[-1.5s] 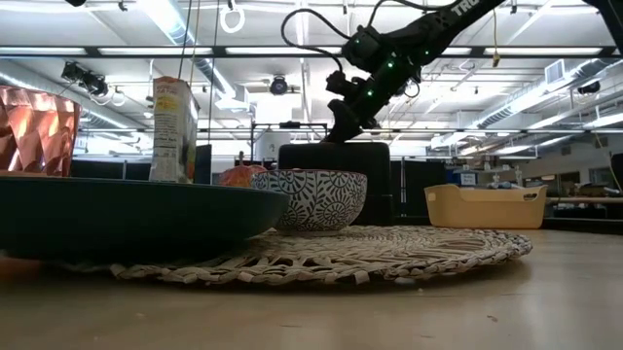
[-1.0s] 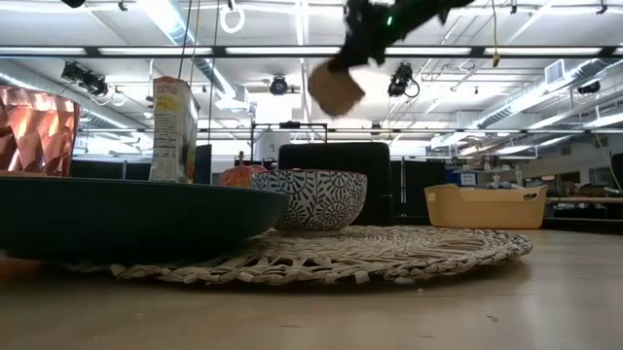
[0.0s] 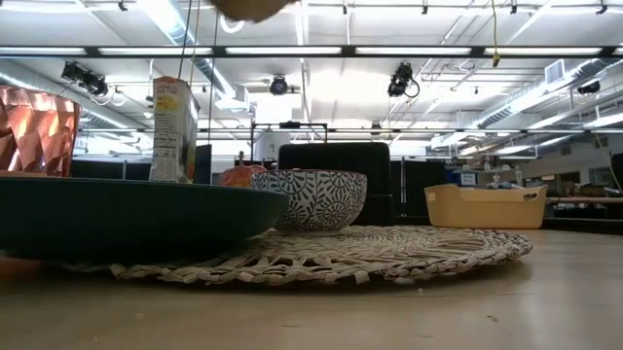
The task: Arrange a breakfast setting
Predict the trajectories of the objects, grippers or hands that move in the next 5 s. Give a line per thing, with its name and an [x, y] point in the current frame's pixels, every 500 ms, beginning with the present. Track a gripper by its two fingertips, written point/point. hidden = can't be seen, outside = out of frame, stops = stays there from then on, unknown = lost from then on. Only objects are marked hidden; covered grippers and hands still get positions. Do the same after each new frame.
slice of toasted bread: [251, 2] [177, 67] [102, 132] hidden hidden hidden hidden hidden hidden hidden hidden
robot's right gripper: outside outside [100, 99]/[102, 94] [109, 127]/[116, 118] [102, 144]/[119, 135] outside outside outside outside outside outside

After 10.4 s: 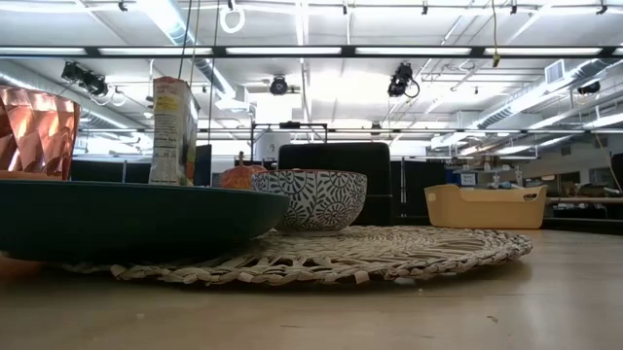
iridescent purple spoon: hidden hidden hidden hidden hidden hidden hidden hidden [397, 27] [372, 31] [367, 28]
robot's left gripper: outside outside outside outside outside outside outside [362, 4]/[367, 3] [399, 4]/[409, 20] [399, 6]/[409, 22] [405, 0]/[406, 3]
robot's right gripper: outside outside outside outside outside outside outside outside outside/[467, 19] [415, 4]/[429, 25] [407, 3]/[422, 24]

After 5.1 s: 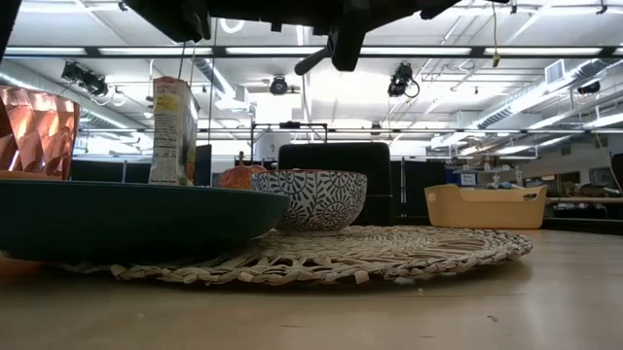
robot's right gripper: [408, 4]/[422, 25] outside outside outside outside outside outside outside outside outside outside

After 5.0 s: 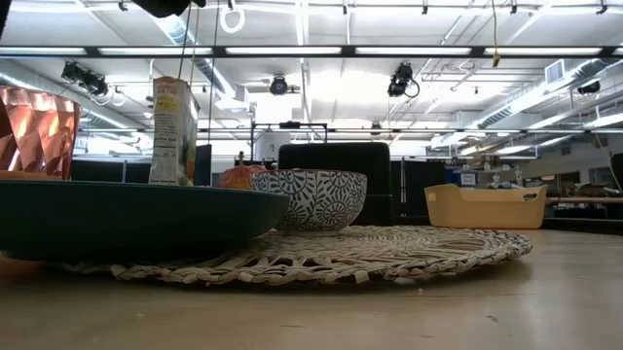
iridescent purple spoon: hidden hidden hidden [459, 179] [450, 211] [447, 222] [447, 227] [446, 232] stops
robot's left gripper: outside outside outside outside outside outside outside outside outside [87, 39]/[89, 29] [71, 71]/[81, 67]
robot's right gripper: outside outside outside [495, 173]/[497, 175] [468, 218]/[472, 221] [472, 224]/[488, 235] [471, 220]/[502, 241] [424, 128]/[442, 151] outside/[439, 23] outside outside

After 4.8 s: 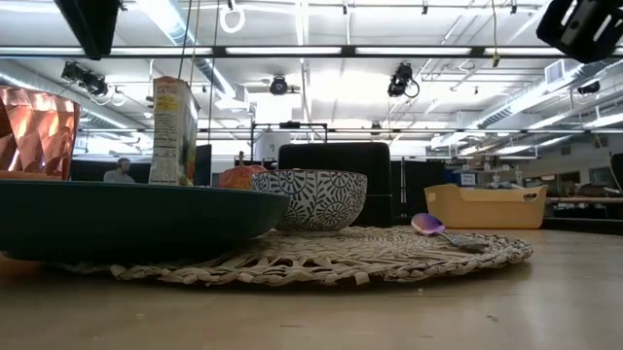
faceted copper cup: [27, 173] [27, 173] [27, 173] [34, 167] [132, 58] [169, 33] [211, 13] [262, 11] [287, 16] [288, 22] [285, 21]
robot's left gripper: [94, 59]/[102, 53] [48, 92]/[58, 92] [35, 121]/[44, 122] [53, 120]/[53, 119] [125, 3]/[125, 1] outside outside outside outside outside outside
robot's right gripper: outside outside outside outside outside outside outside/[247, 34] outside/[237, 38] [240, 3]/[253, 63] [255, 3]/[263, 76] [254, 17]/[263, 77]

